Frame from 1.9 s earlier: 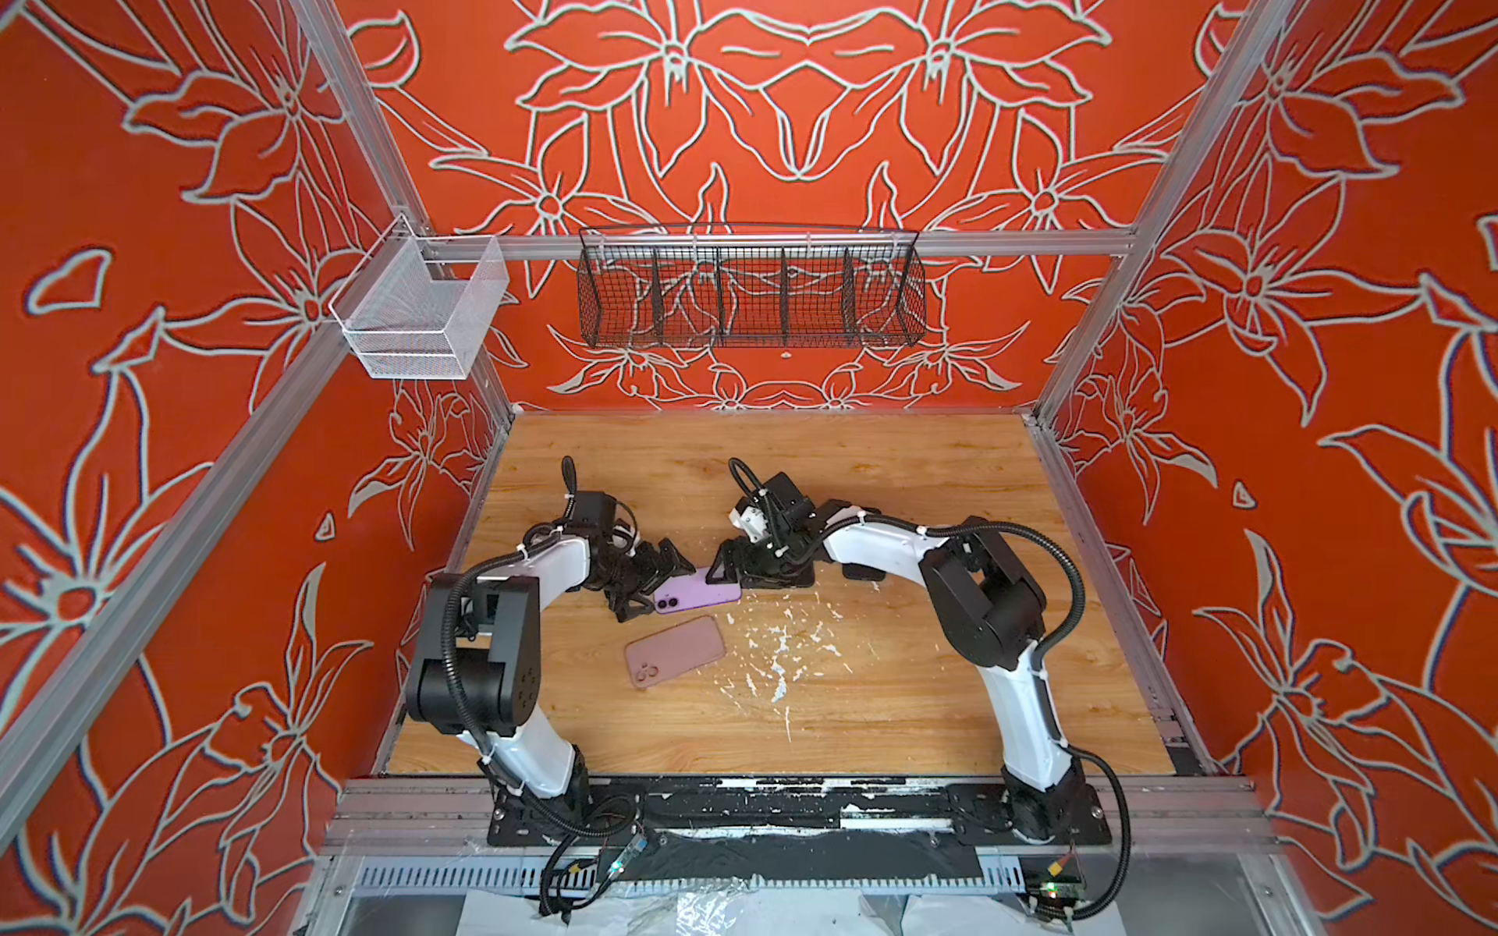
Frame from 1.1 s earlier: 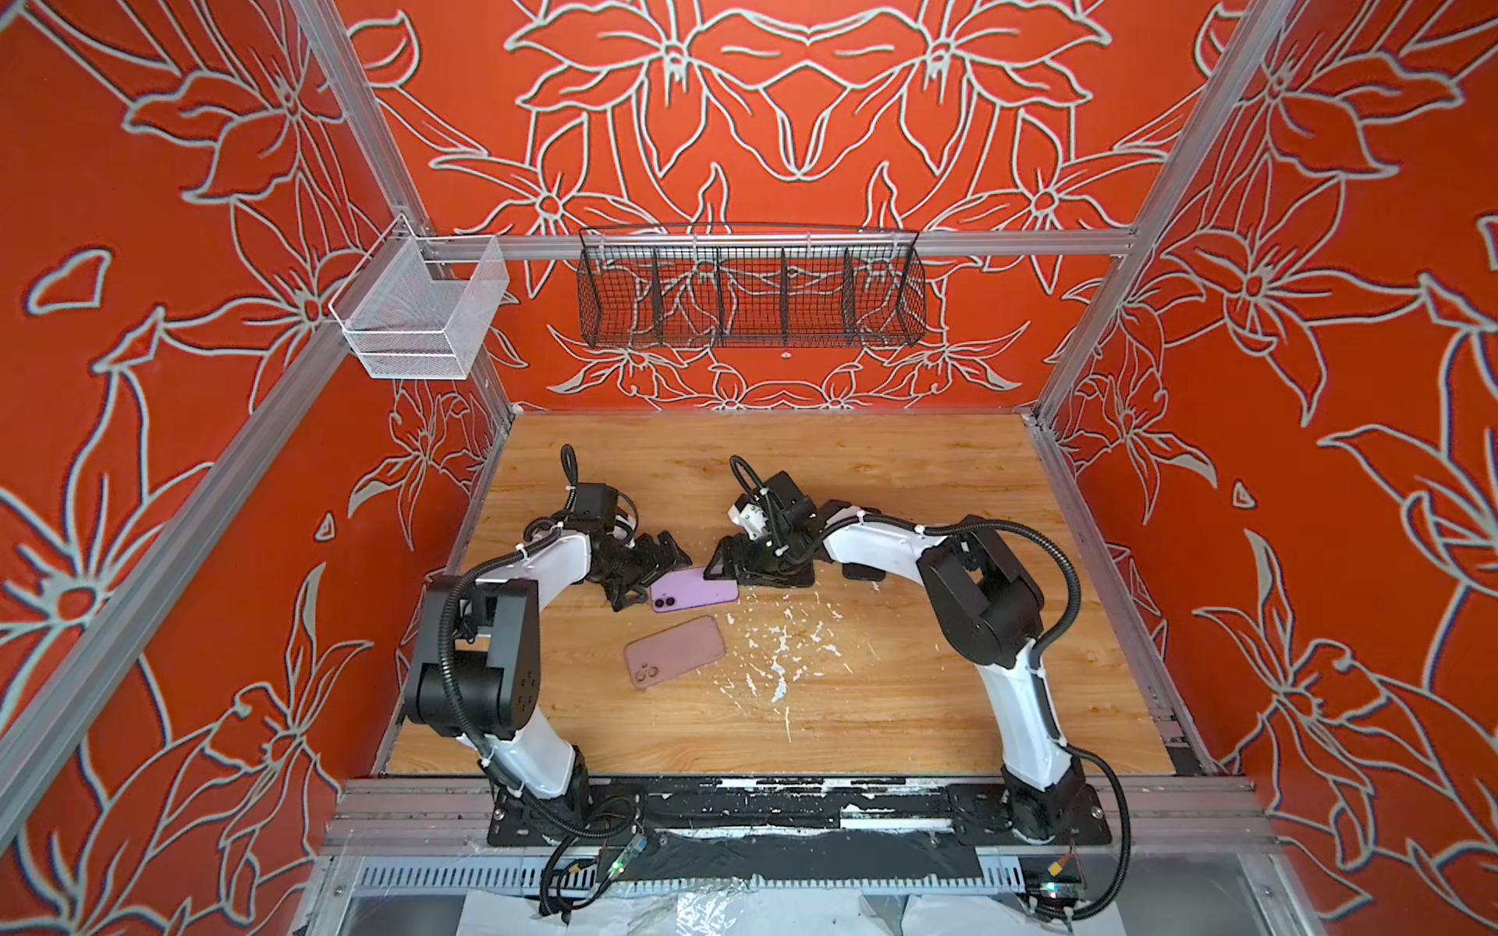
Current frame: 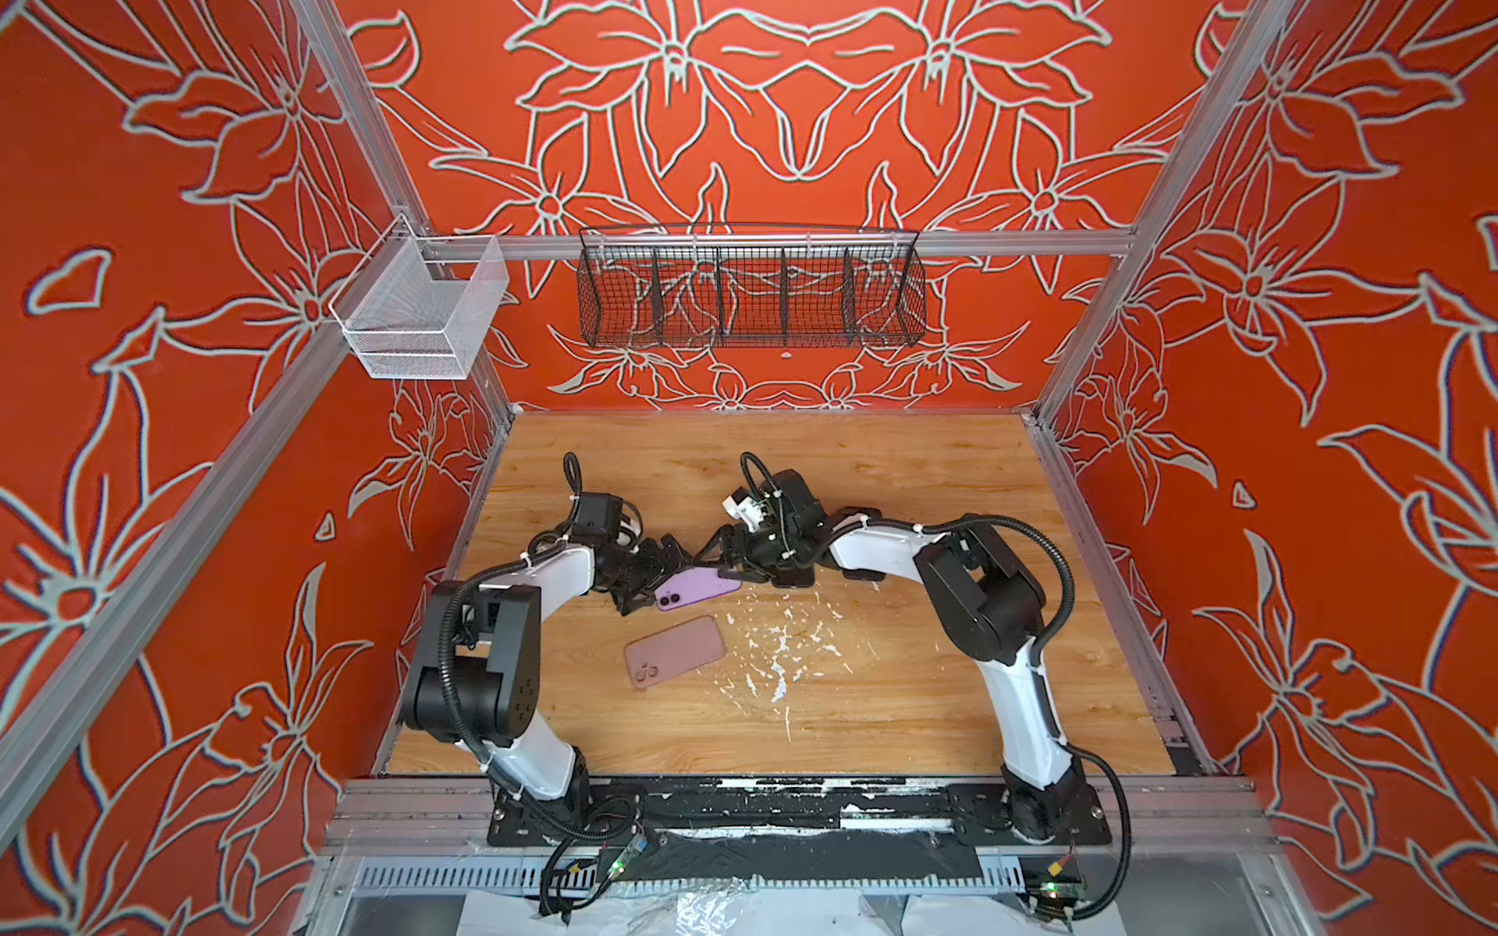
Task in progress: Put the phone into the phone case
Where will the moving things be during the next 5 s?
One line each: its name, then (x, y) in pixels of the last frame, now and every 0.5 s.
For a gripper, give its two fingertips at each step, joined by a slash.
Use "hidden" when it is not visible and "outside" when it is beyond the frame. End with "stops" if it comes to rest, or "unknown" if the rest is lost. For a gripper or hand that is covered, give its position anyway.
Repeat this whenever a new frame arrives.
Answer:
purple phone with black screen: (697, 585) (697, 583) (697, 584) (697, 585) (697, 582) (697, 572) (699, 568) (700, 566) (699, 565) (698, 560) (693, 544)
robot's left gripper: (656, 596)/(694, 564) (646, 591)/(686, 560) (656, 578)/(696, 553) (654, 595)/(694, 568) (656, 595)/(694, 567) (658, 580)/(695, 552) (680, 558)/(709, 536) (685, 559)/(702, 545) (686, 561)/(695, 554) (687, 556)/(691, 554) (680, 539)/(683, 535)
robot's right gripper: (694, 562)/(717, 573) (714, 562)/(740, 572) (718, 552)/(745, 561) (712, 562)/(738, 570) (712, 563)/(737, 571) (713, 562)/(738, 571) (710, 564)/(734, 573) (710, 564)/(734, 573) (710, 565)/(734, 573) (710, 565)/(734, 574) (728, 552)/(755, 553)

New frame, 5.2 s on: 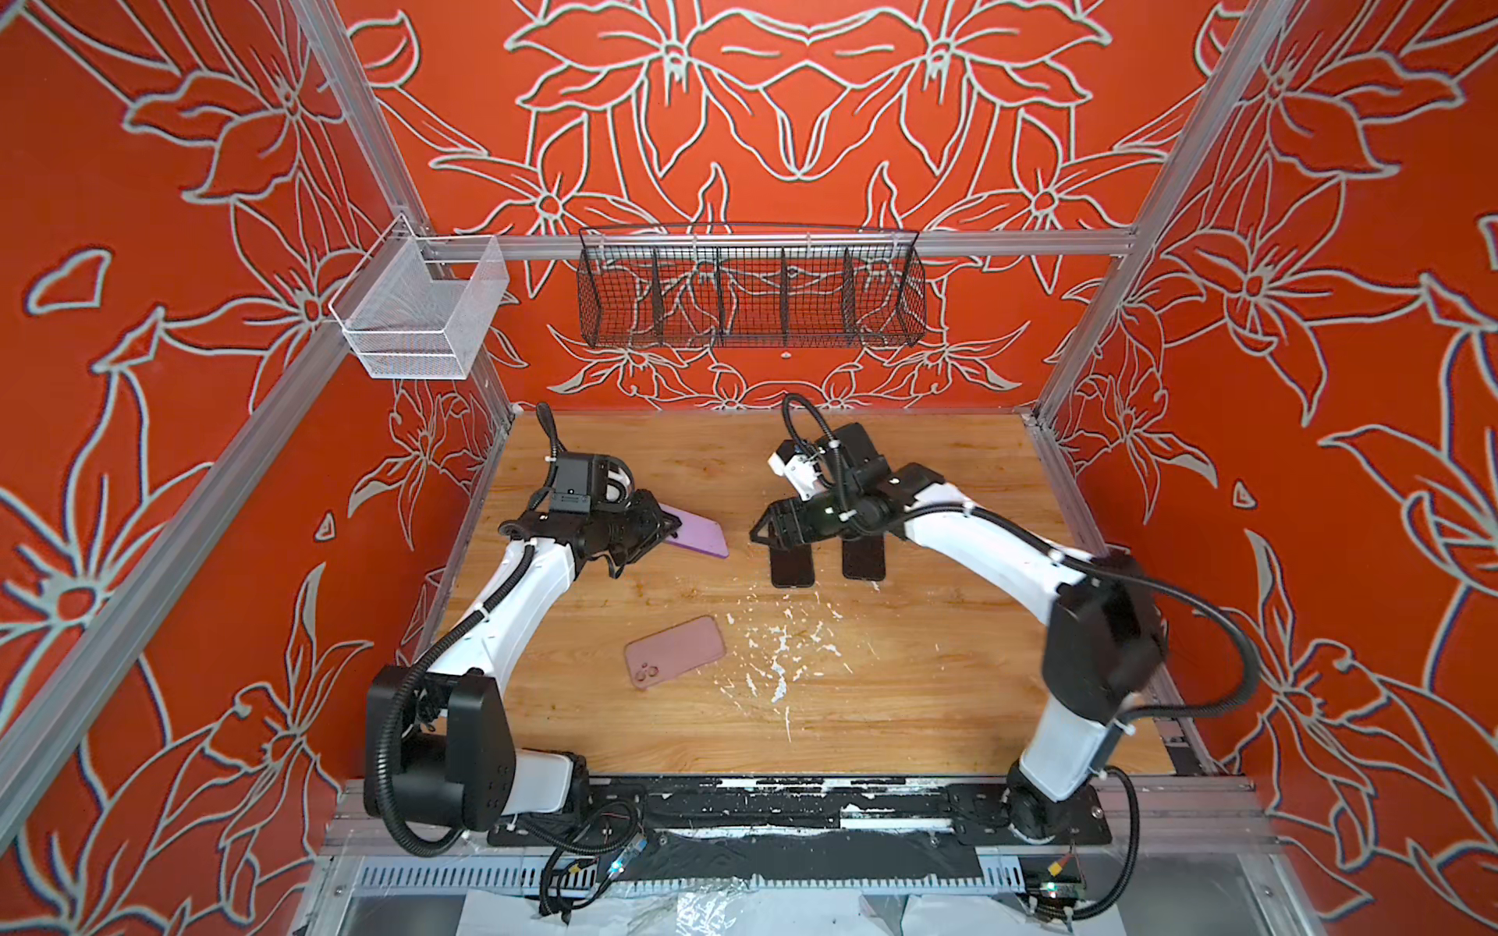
purple phone with black screen: (688, 529) (714, 538) (735, 541) (737, 541) (737, 542) (735, 544) (755, 539) (788, 528) (822, 517) (806, 511) (803, 512)
robot's left gripper: (675, 527)/(678, 523) (697, 532)/(700, 528) (714, 533)/(717, 527) (716, 534)/(719, 528) (716, 533)/(719, 528) (715, 536)/(717, 530) (712, 542)/(725, 509) (688, 511)/(716, 477) (697, 534)/(725, 521) (731, 543)/(746, 527) (763, 518)/(771, 507)
robot's right gripper: (751, 537)/(780, 530) (812, 593)/(836, 555) (789, 580)/(812, 538) (767, 594)/(784, 554) (761, 566)/(771, 546) (760, 557)/(763, 550) (767, 552)/(769, 547) (810, 545)/(813, 541) (845, 543)/(846, 543) (833, 535)/(833, 536) (831, 535)/(831, 536)

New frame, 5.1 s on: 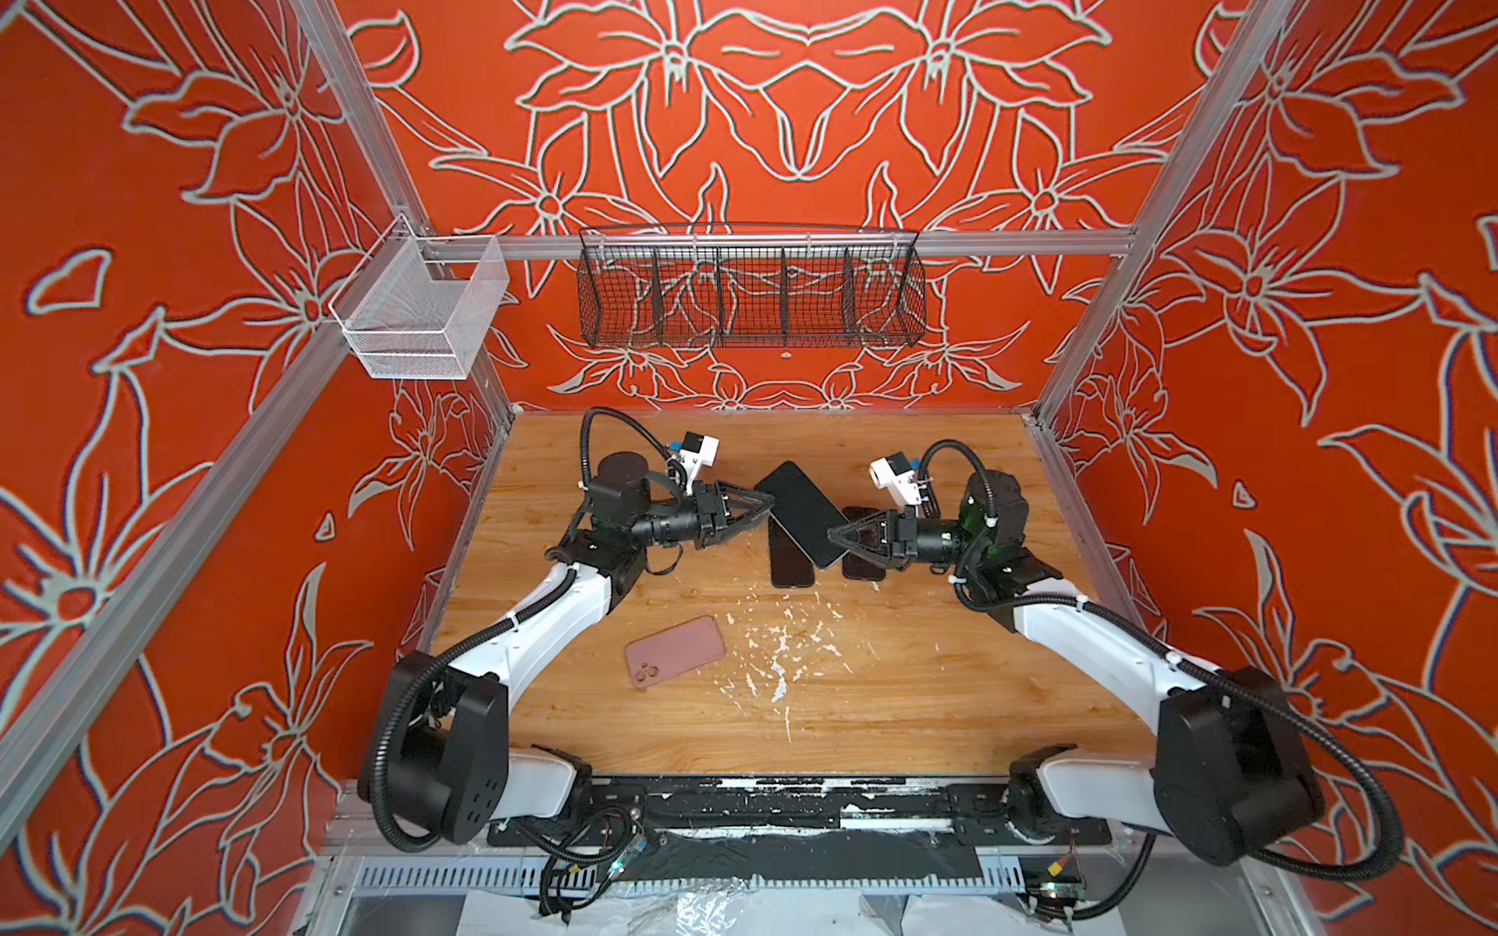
purple phone with black screen: (803, 512) (805, 508) (800, 498) (794, 488) (795, 475) (796, 474) (796, 475) (813, 483) (831, 506) (833, 580) (831, 597)
robot's left gripper: (767, 512)/(772, 503) (774, 503)/(777, 497) (786, 494)/(787, 491) (783, 490)/(783, 488) (766, 468)/(767, 466) (775, 472)/(776, 470) (774, 470)/(775, 468) (771, 473)/(777, 464) (667, 548)/(709, 510) (598, 688)/(651, 647) (611, 683)/(661, 646)
robot's right gripper: (831, 536)/(831, 537) (832, 533)/(831, 535) (832, 532)/(831, 533) (831, 520)/(829, 528) (858, 514)/(856, 528) (837, 493)/(831, 508) (825, 480)/(822, 488) (823, 477)/(822, 479) (859, 508)/(859, 509) (851, 582)/(853, 583) (848, 591)/(850, 592)

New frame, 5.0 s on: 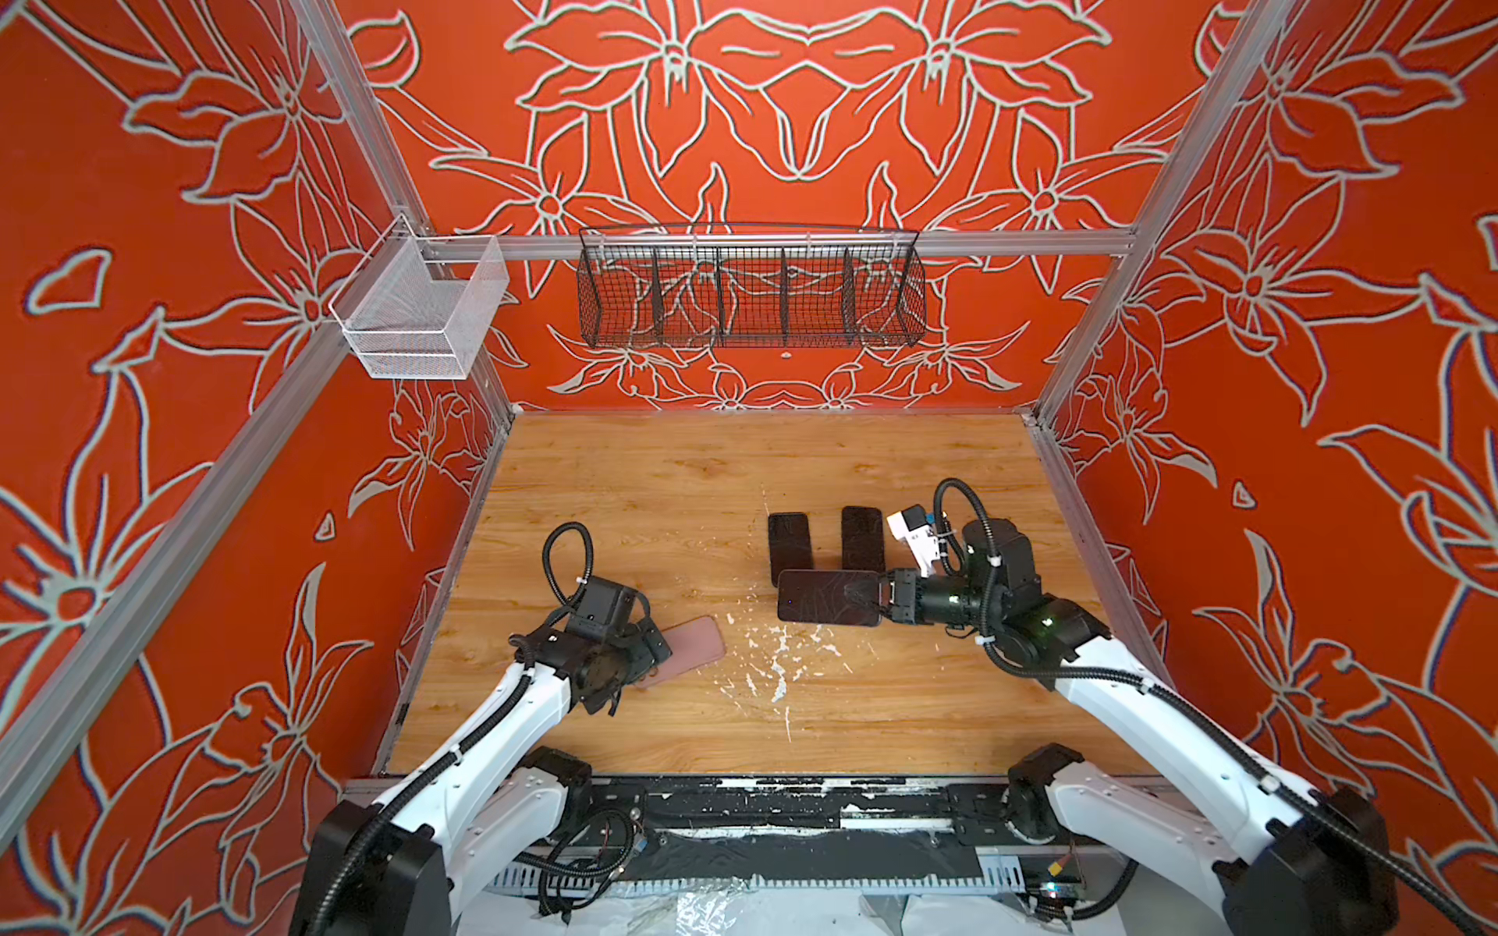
purple phone with black screen: (831, 597) (833, 595) (850, 583) (871, 569) (879, 565) (883, 562) (887, 559) (890, 557) (900, 553) (908, 548) (926, 541)
pink phone case: (674, 651) (685, 649) (707, 649) (730, 651) (730, 651) (730, 651) (730, 651) (730, 651) (738, 651) (775, 643) (805, 649)
robot's left gripper: (611, 683)/(661, 646) (636, 652)/(686, 626) (680, 649)/(730, 631) (695, 586)/(748, 600) (704, 621)/(734, 675) (711, 627)/(737, 678) (712, 626)/(737, 677) (715, 629)/(740, 676) (724, 633)/(753, 668) (760, 630)/(793, 660) (810, 633)/(842, 645)
robot's right gripper: (848, 591)/(850, 592) (850, 591)/(852, 591) (859, 586)/(860, 586) (891, 564)/(892, 565) (900, 562)/(902, 563) (905, 560)/(907, 561) (910, 556)/(912, 557) (912, 555)/(914, 556) (921, 553)/(923, 554) (932, 548)/(934, 549) (954, 536)/(955, 537)

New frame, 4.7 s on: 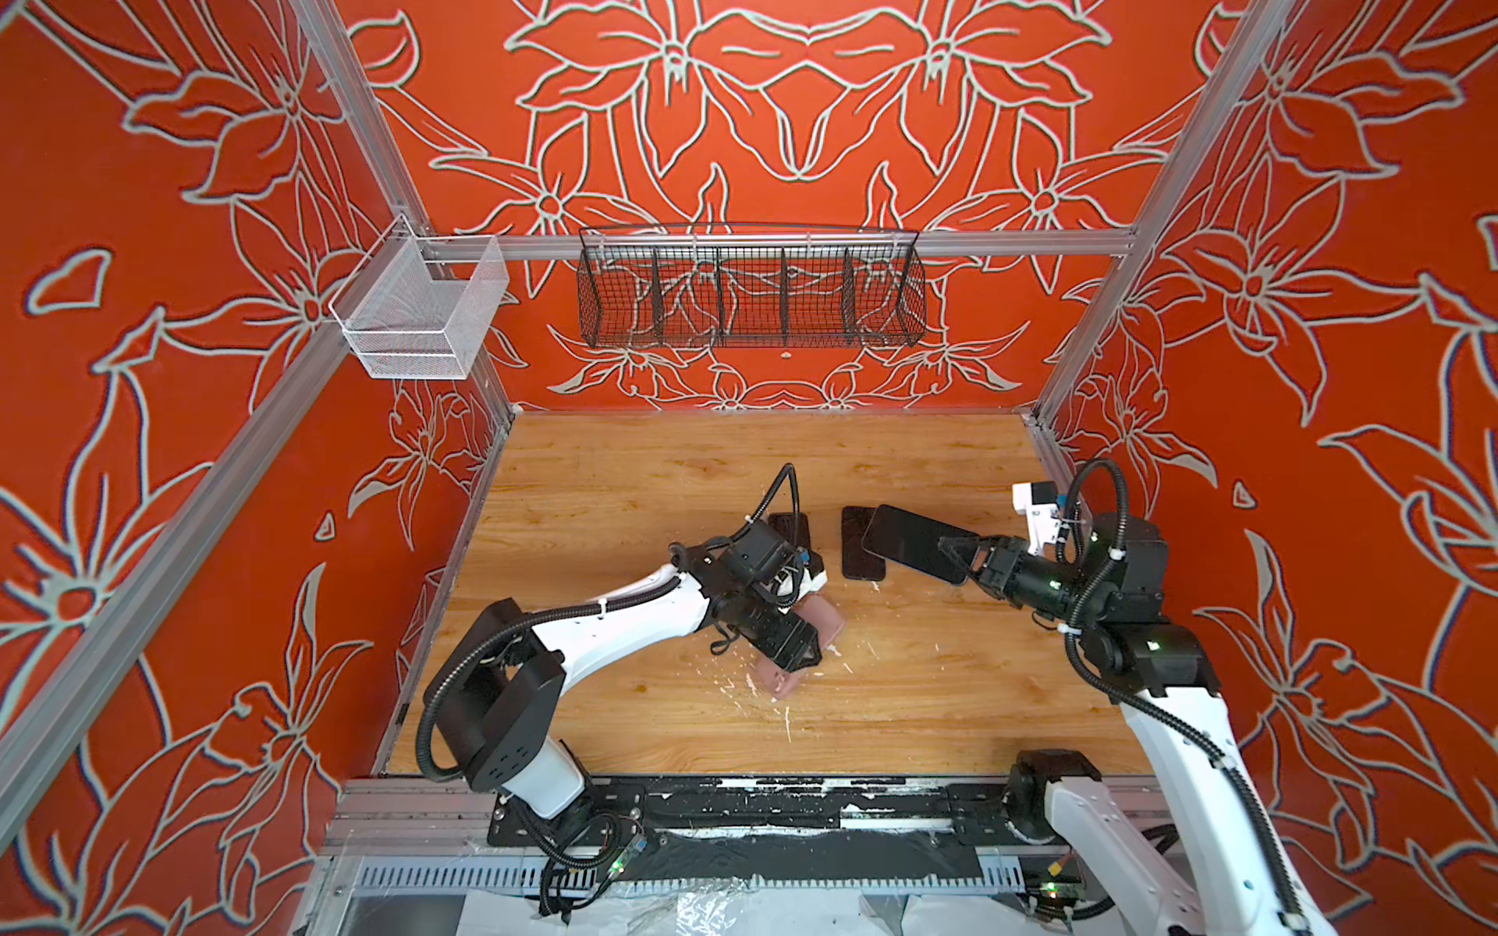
purple phone with black screen: (920, 543) (929, 540) (939, 536) (953, 542) (968, 552) (976, 560) (978, 562) (980, 562) (986, 552) stops
pink phone case: (796, 646) (811, 651) (826, 656) (829, 658) (829, 658) (829, 658) (825, 656) (815, 648) (827, 622) (846, 647) (865, 687)
robot's left gripper: (784, 634)/(818, 660) (801, 629)/(832, 632) (785, 610)/(814, 599) (785, 634)/(842, 646) (790, 659)/(851, 675) (798, 668)/(857, 684) (799, 671)/(845, 681) (788, 668)/(827, 674) (801, 636)/(838, 636) (837, 644)/(862, 628) (818, 635)/(843, 613)
robot's right gripper: (943, 543)/(944, 545) (956, 537)/(957, 539) (960, 535)/(962, 537) (969, 544)/(971, 545) (984, 552)/(986, 553) (992, 561)/(994, 562) (993, 561)/(996, 563) (992, 562)/(995, 563) (999, 550)/(1002, 552) stops

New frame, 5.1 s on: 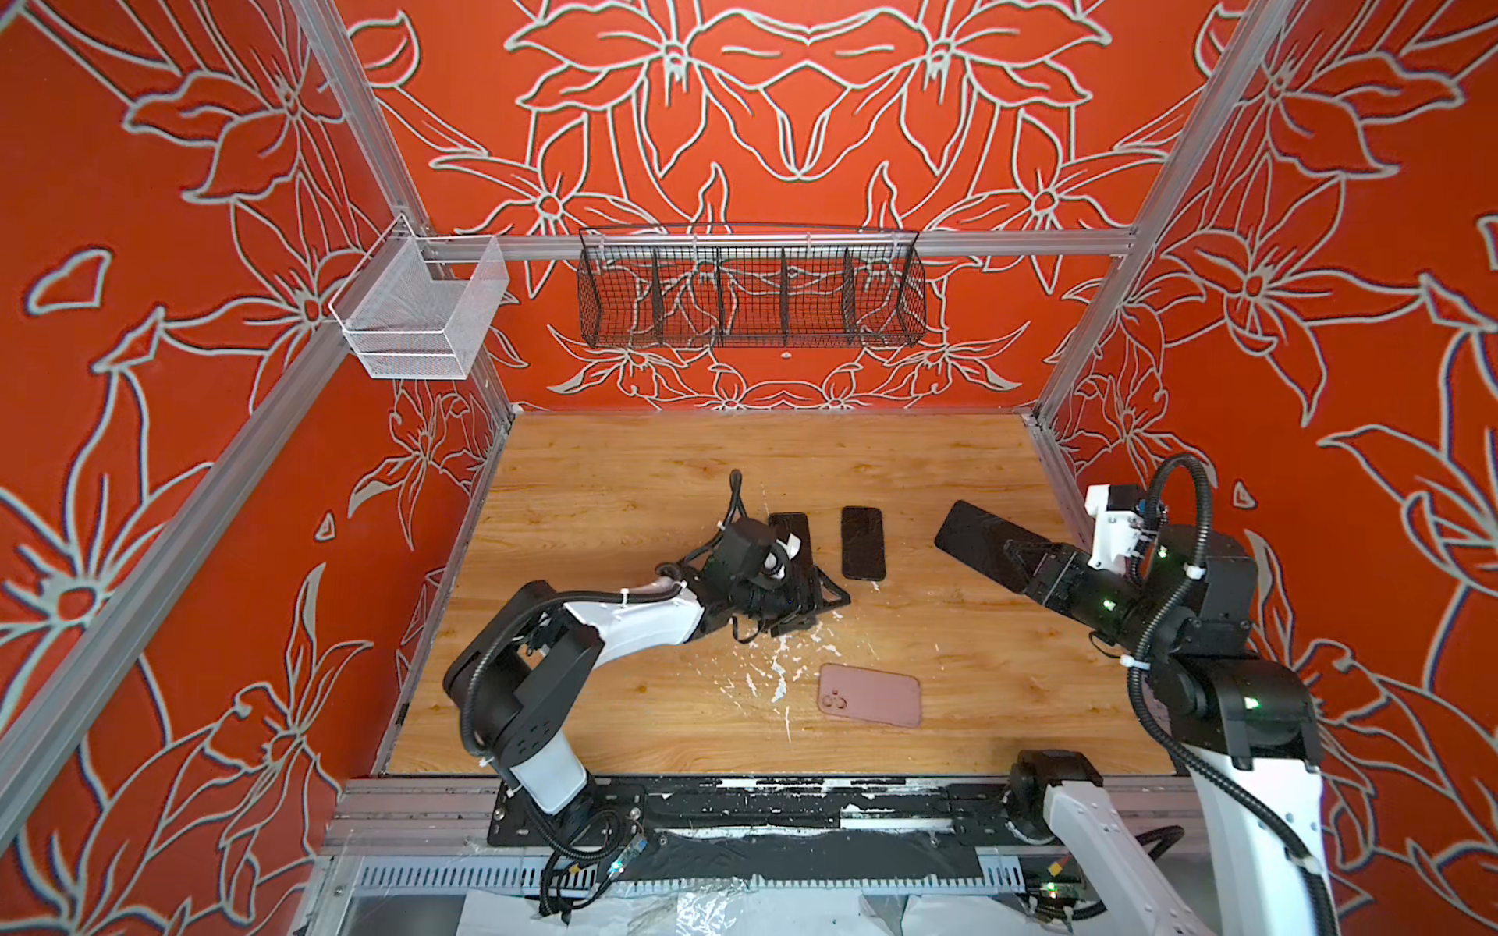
pink phone case: (868, 695) (868, 695) (868, 695) (868, 695) (868, 695) (868, 695) (844, 667) (830, 652) (829, 651) hidden hidden
robot's left gripper: (817, 620)/(848, 602) (799, 657)/(844, 698) (814, 643)/(828, 711) (829, 654)/(825, 719) (846, 664)/(843, 705) (848, 691)/(847, 701) (836, 680)/(836, 683) (819, 652)/(821, 657) (809, 676)/(824, 704) (810, 668)/(824, 692) (811, 672)/(816, 680)

